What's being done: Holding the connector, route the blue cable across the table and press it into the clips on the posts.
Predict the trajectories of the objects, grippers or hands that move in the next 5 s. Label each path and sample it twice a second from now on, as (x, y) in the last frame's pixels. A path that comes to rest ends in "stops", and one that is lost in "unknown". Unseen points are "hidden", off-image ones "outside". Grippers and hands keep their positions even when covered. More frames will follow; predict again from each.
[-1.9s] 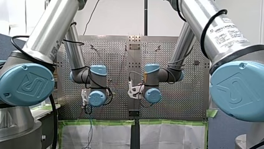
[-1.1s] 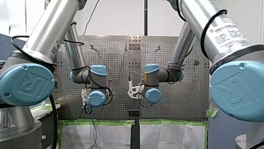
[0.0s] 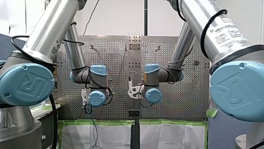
robot's left gripper: (108, 90) (108, 90) (108, 90) (108, 90) (108, 90) (108, 90) (107, 92) (107, 93) (107, 93) (107, 93) (109, 84)
robot's right gripper: (141, 89) (141, 89) (141, 89) (141, 89) (141, 89) (141, 89) (141, 89) (141, 89) (144, 97) (145, 102) (135, 81)

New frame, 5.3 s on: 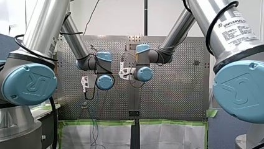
blue cable with connector: (95, 112) (90, 109) (86, 106) (82, 103) (79, 99) (77, 96) stops
robot's left gripper: (103, 78) (93, 71) (89, 66) (88, 60) (87, 52) (84, 48) (84, 47) (83, 47) (84, 47) (84, 51) (84, 53)
robot's right gripper: (130, 75) (125, 70) (120, 63) (117, 60) (115, 51) (114, 51) (113, 49) (112, 52) (113, 46) (115, 46) (115, 46)

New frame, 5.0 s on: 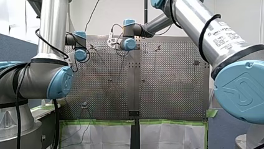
blue cable with connector: (76, 96) (77, 95) (79, 95) (80, 95) (80, 95) (81, 95) (81, 96) (81, 96) (81, 96) stops
robot's left gripper: (84, 53) (82, 52) (84, 53) (88, 48) (95, 46) (98, 45) (98, 47) (99, 48) (99, 49) (98, 54) (98, 66)
robot's right gripper: (115, 46) (116, 48) (116, 52) (117, 52) (117, 52) (117, 52) (117, 52) (117, 52) (117, 52) (117, 56) (119, 66)

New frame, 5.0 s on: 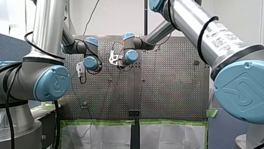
blue cable with connector: (82, 98) (83, 96) (83, 95) (82, 94) (81, 93) (81, 92) stops
robot's left gripper: (98, 66) (99, 77) (100, 81) (101, 81) (102, 78) (102, 77) (100, 79) (101, 80) (104, 75) (112, 78) (116, 78)
robot's right gripper: (119, 66) (120, 73) (123, 78) (125, 79) (129, 79) (131, 78) (132, 78) (132, 78) (132, 78) (134, 79) (134, 79)

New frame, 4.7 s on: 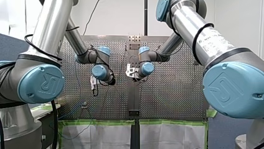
blue cable with connector: (83, 91) (83, 91) (84, 91) (84, 92) (86, 90) (88, 87) (91, 85) (94, 81) (96, 80) (97, 78) (99, 76)
robot's left gripper: (114, 80) (118, 78) (119, 81) (119, 86) (120, 85) (119, 74) (119, 63) (119, 53) (118, 51) (118, 48) (117, 47)
robot's right gripper: (134, 79) (134, 79) (134, 79) (135, 79) (135, 79) (137, 69) (139, 62) (139, 50) (139, 49) (140, 48) (142, 46)

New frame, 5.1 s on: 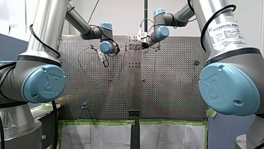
robot's left gripper: (117, 48) (119, 51) (118, 52) (120, 54) (120, 51) (124, 45) (131, 40) (133, 46) (133, 41) (136, 46) (136, 46)
robot's right gripper: (142, 46) (146, 49) (147, 48) (148, 48) (149, 47) stops

